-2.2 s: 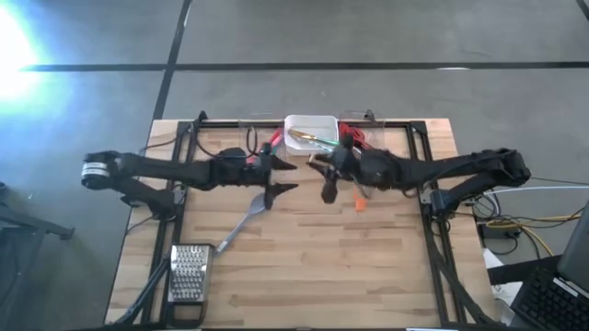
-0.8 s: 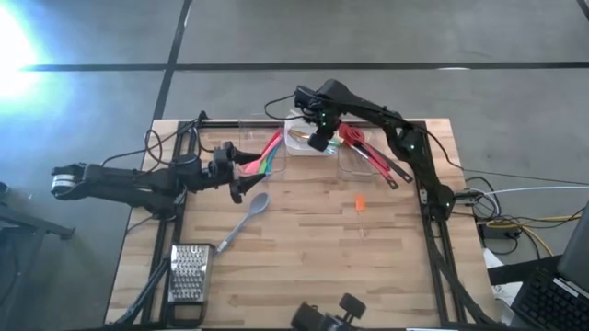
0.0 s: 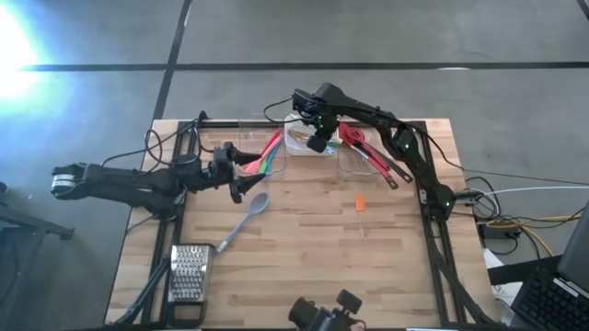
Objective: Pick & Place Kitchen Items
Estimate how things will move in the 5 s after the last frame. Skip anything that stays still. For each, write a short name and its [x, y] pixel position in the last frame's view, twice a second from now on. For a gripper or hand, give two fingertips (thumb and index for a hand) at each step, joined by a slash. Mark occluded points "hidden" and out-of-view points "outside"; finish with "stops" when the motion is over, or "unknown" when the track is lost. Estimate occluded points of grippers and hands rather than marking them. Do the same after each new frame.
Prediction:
robot's right gripper: [328, 139]/[330, 136] [327, 139]/[329, 136] [323, 140]/[326, 134] [322, 150]/[324, 144] [340, 193]/[343, 187] [346, 213]/[349, 208] [356, 205]/[359, 201] [354, 203]/[361, 195] [352, 209]/[362, 197] stops

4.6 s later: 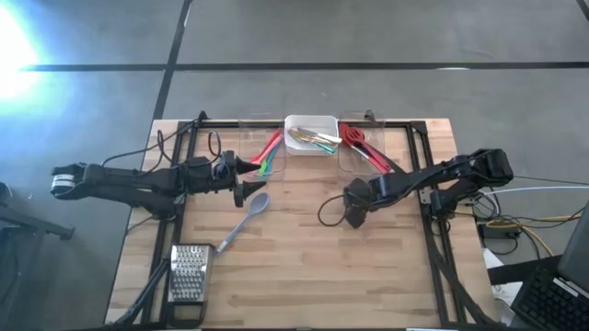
orange spatula with clear handle: [361, 214] [361, 213] [361, 212] [361, 211] hidden hidden hidden [306, 206] [308, 214] [308, 210] [306, 209]
robot's left gripper: [261, 166]/[266, 182] [261, 166]/[267, 182] [261, 166]/[267, 182] [261, 166]/[267, 182] [261, 167]/[266, 182] [261, 167]/[266, 183] [264, 173]/[269, 186] [291, 197]/[284, 207] [314, 194]/[304, 208] [321, 177]/[315, 201] [326, 195]/[319, 220]
robot's right gripper: [355, 211]/[365, 201] [352, 209]/[362, 200] [357, 208]/[367, 200] [358, 211]/[364, 206] [361, 213]/[361, 213] [334, 209]/[334, 209] [312, 203]/[312, 202] [301, 208]/[301, 208] stops

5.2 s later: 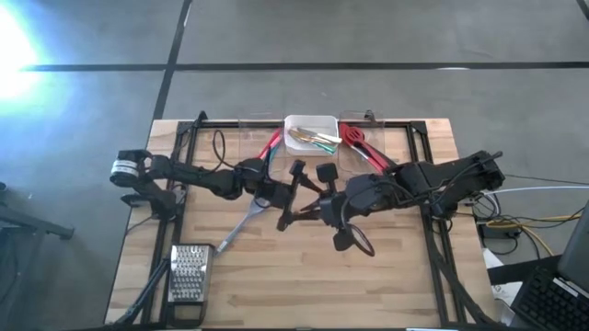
orange spatula with clear handle: [305, 210] [305, 209] [303, 208] [286, 192] [269, 177] [263, 161] [265, 150] [267, 147] [266, 150] [265, 157] [264, 162]
hand on the left: outside outside outside outside outside outside [247, 327]/[251, 314] [249, 325]/[254, 311] [254, 323]/[260, 310] [258, 327]/[265, 314] [260, 329]/[266, 318]
robot's left gripper: [327, 194]/[319, 219] [326, 198]/[322, 212] [325, 201]/[324, 203] [322, 193]/[322, 194] [274, 173]/[273, 174] [259, 141]/[258, 141] [258, 128]/[257, 128] [270, 119]/[269, 119] [264, 130]/[263, 130] [263, 140]/[262, 140] [264, 150]/[263, 150]
robot's right gripper: [303, 213]/[303, 213] [301, 214]/[301, 213] [298, 217]/[298, 216] [305, 220]/[304, 214] [333, 203]/[335, 195] [338, 194]/[340, 189] [349, 185]/[351, 179] [361, 174]/[363, 168] [371, 159]/[374, 154] [373, 152]/[377, 148] [373, 149]/[376, 145]

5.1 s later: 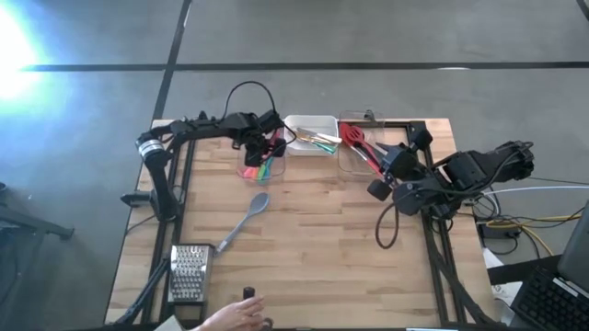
gray serving spoon: [245, 220] [245, 220] [245, 220] [245, 220] [245, 220] [245, 220] [245, 220] [246, 220] [247, 220] [249, 222] [271, 213]
hand on the left: [260, 329]/[266, 318] [257, 329]/[263, 318] [226, 329]/[231, 322] outside outside outside outside outside outside outside outside
robot's left gripper: [264, 151]/[263, 151] [270, 150]/[265, 150] [280, 123]/[277, 125] [266, 125]/[266, 125] [254, 168]/[254, 168] [239, 202]/[240, 203] [236, 218]/[236, 219] [238, 225]/[240, 229] [244, 219]/[248, 225] [248, 223]/[249, 225] [269, 220]/[270, 222]
robot's right gripper: [373, 149]/[376, 145] [372, 150]/[375, 146] [372, 151]/[375, 146] [372, 150]/[375, 146] [370, 155]/[374, 149] [368, 157]/[372, 152] [366, 159]/[370, 154] stops

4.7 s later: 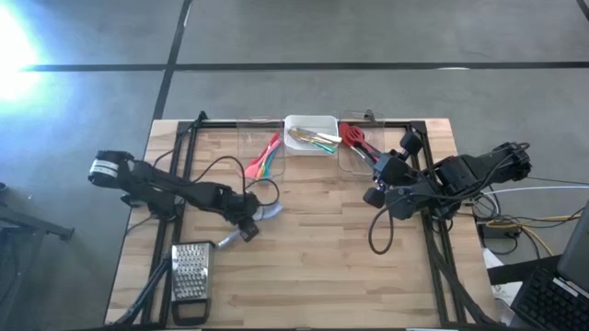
gray serving spoon: [251, 223] [284, 206] [296, 188] [301, 183] [318, 186] [322, 186] [330, 171] [350, 130] [355, 136] [360, 142] [367, 149]
robot's left gripper: [253, 224]/[254, 225] [282, 211]/[282, 213] [299, 188]/[299, 191] [304, 183]/[304, 187] [325, 189]/[324, 192] [328, 190]/[327, 194] [316, 176]/[313, 195] [282, 167]/[283, 185] [276, 179]/[278, 195] [275, 183]/[277, 199] [273, 184]/[275, 201]
robot's right gripper: [366, 159]/[369, 154] [363, 181]/[366, 174] [334, 204]/[336, 200] [321, 201]/[326, 192] [316, 200]/[321, 189] [317, 196]/[319, 192] [327, 185]/[329, 181] [359, 142]/[361, 138] [372, 132]/[375, 130] [362, 148]/[365, 146] [371, 159]/[374, 157]

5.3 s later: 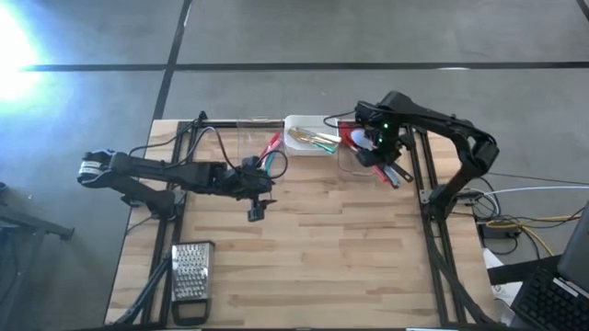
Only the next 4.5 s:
robot's left gripper: [274, 184]/[276, 201] [277, 183]/[278, 200] [276, 183]/[278, 200] [276, 183]/[278, 200] [279, 182]/[280, 199] [272, 171]/[274, 189] [241, 174]/[241, 192] [235, 187]/[234, 203] [234, 191]/[234, 206] [234, 195]/[234, 209]
robot's right gripper: [381, 170]/[384, 169] [376, 168]/[379, 167] [371, 168]/[374, 167] [366, 164]/[374, 162] [363, 146]/[370, 142] [343, 151]/[343, 151] [348, 185]/[348, 185] [360, 190]/[360, 190] [362, 198]/[362, 198] [366, 200]/[366, 200]

